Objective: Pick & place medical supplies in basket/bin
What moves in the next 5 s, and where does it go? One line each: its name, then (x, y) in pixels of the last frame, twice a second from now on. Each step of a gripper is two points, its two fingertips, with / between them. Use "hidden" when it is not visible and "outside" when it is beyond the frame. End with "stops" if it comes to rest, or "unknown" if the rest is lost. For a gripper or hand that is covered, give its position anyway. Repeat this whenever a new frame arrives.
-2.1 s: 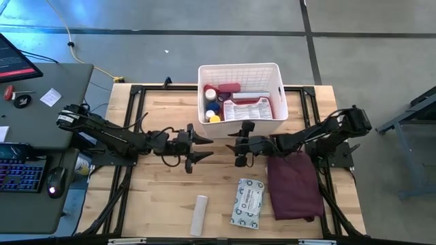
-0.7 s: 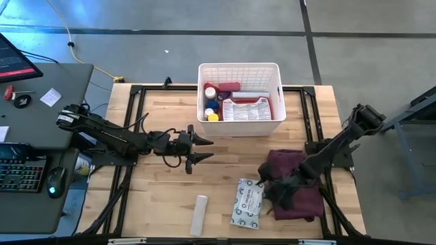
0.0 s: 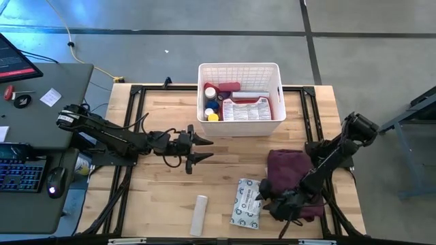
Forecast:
patterned medical packet: (247, 203) (243, 203) (238, 194) (237, 167) (240, 128) (245, 97) (247, 101) (248, 107) (250, 110) (251, 112) (253, 114)
robot's right gripper: (263, 208)/(255, 200) (257, 205)/(252, 200) (247, 198)/(247, 197) (241, 188)/(241, 188) (248, 127)/(248, 127) (252, 92)/(252, 92) (254, 95)/(254, 95) (253, 107)/(253, 106) (251, 100)/(252, 93) (246, 93)/(248, 89) (245, 96)/(247, 93)

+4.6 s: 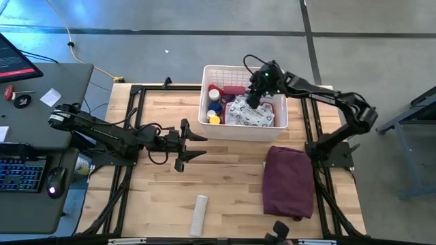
white gauze roll: (199, 216) (199, 216) (199, 216) (199, 216) (199, 216) (199, 216) (199, 216) (199, 216) (199, 216) (199, 215) (206, 209)
robot's left gripper: (208, 140)/(207, 152) (208, 140)/(207, 152) (208, 141)/(207, 153) (208, 139)/(207, 152) (207, 161)/(204, 173) (199, 186)/(200, 194) (203, 195)/(207, 201) (197, 200)/(205, 207) (191, 211)/(206, 221) (187, 215)/(198, 223) (189, 213)/(194, 219)
robot's right gripper: (245, 93)/(247, 89) (245, 101)/(247, 98) (247, 101)/(248, 99) (256, 114)/(256, 110) (259, 169)/(257, 166) (254, 185)/(247, 175) (257, 185)/(252, 175) (259, 185)/(254, 175) (260, 185)/(255, 175) (261, 185)/(255, 175) (263, 189)/(257, 179)

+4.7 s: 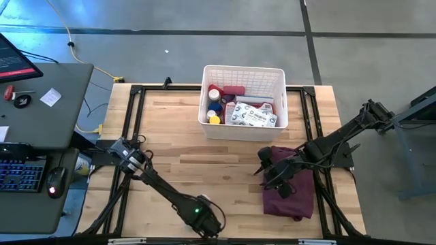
white gauze roll: (199, 215) (211, 205) (223, 195) (231, 188) (232, 188) (232, 189) (233, 190) (234, 190) (233, 189) (234, 184) (236, 158)
robot's left gripper: (187, 216)/(195, 224) (197, 204)/(200, 211) (218, 185)/(220, 192) (224, 185)/(226, 192) (228, 185)/(230, 192) (229, 185)/(232, 192) (230, 185)/(232, 193) (229, 185)/(232, 193) (230, 184)/(232, 192) (230, 184)/(233, 191) (227, 168)/(233, 185)
robot's right gripper: (260, 184)/(255, 175) (266, 195)/(259, 186) (258, 192)/(250, 183) (245, 193)/(237, 180) (245, 190)/(238, 177) (244, 190)/(238, 181) (246, 194)/(239, 184) (246, 197)/(237, 185) (243, 194)/(236, 182) (241, 188)/(238, 182) (240, 168)/(238, 162)

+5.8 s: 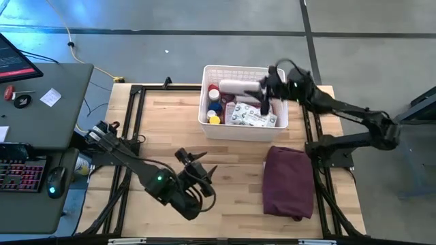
white gauze roll: (241, 87) (238, 80) (248, 84) (247, 86) (249, 92) (251, 98) (252, 100) (252, 100) (252, 100) (252, 97) (252, 96)
robot's left gripper: (208, 152)/(217, 165) (233, 168)/(236, 180) (240, 176)/(239, 187) (237, 167)/(238, 177) (238, 174)/(238, 184) (238, 173)/(239, 183) (237, 170)/(238, 180) (224, 172)/(226, 182) stops
robot's right gripper: (245, 92)/(246, 87) (241, 82)/(242, 78) (249, 86)/(251, 82) (248, 89)/(250, 85) (248, 91)/(250, 87) (250, 88)/(254, 80) (249, 91)/(253, 81) (247, 132)/(247, 122) (247, 137)/(247, 129) (244, 135)/(245, 131) (243, 129)/(243, 125)

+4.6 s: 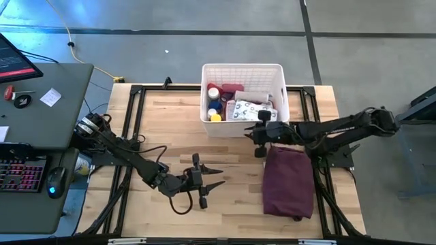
robot's left gripper: (223, 171)/(225, 182) (221, 171)/(223, 181) (209, 155)/(211, 162) (194, 150)/(194, 151) (195, 142)/(196, 145) (195, 145)/(195, 146) (190, 145)/(190, 145) (181, 143)/(181, 143) (179, 146)/(179, 146) (180, 140)/(181, 141) (181, 136)/(181, 138)
robot's right gripper: (244, 133)/(244, 129) (242, 128)/(243, 124) (245, 138)/(245, 134) (262, 145)/(262, 141) (271, 148)/(270, 144) (272, 153)/(271, 149) (275, 157)/(274, 153) (277, 159)/(276, 155) (281, 149)/(281, 148) (279, 145)/(279, 145) (275, 143)/(275, 143)

